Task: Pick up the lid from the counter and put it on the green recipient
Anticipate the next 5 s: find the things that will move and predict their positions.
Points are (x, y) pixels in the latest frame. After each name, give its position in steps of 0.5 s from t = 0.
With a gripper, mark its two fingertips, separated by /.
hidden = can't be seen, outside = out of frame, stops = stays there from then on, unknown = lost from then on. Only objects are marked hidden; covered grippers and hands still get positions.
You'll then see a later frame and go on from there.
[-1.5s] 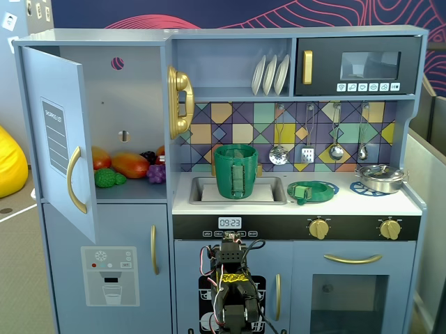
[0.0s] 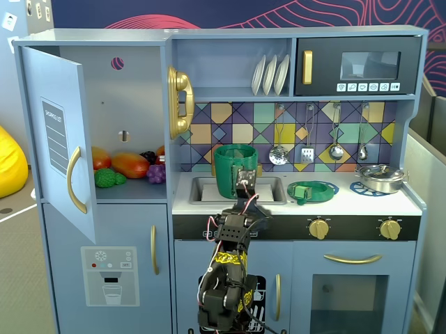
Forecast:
black robot gripper: (246, 202)/(252, 203) (256, 195)/(271, 194) (267, 187)/(291, 185) (280, 188)/(306, 187) (286, 190)/(311, 188) (289, 191)/(311, 189) (292, 191)/(312, 189) (295, 191)/(313, 190) (294, 190)/(311, 190) (293, 190)/(308, 190) (292, 189)/(305, 190)

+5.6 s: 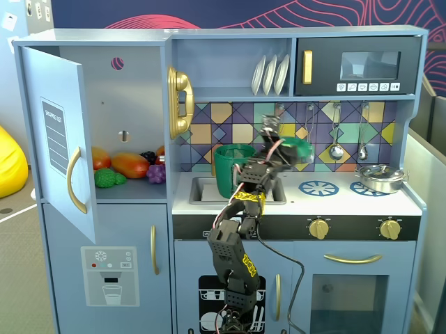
round green lid: (289, 148) (243, 136) (236, 140) (234, 143) (235, 147) (235, 150) stops
black robot gripper: (278, 147)/(291, 148) (238, 137)/(250, 137) (232, 140)/(245, 140) (231, 143)/(243, 143) (231, 146)/(243, 146) (231, 149)/(243, 149) (231, 149)/(244, 149) (231, 151)/(246, 150) (230, 153)/(249, 151) (229, 156)/(252, 153) (230, 187)/(247, 186)

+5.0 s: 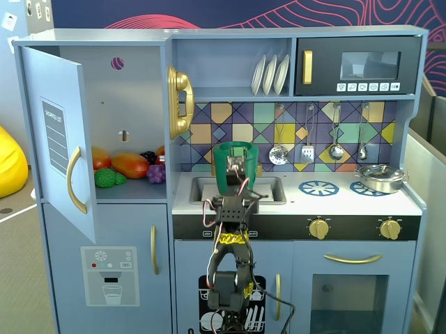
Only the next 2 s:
black robot gripper: (230, 187)/(247, 186) (231, 235)/(238, 235) (232, 243)/(237, 243) stops

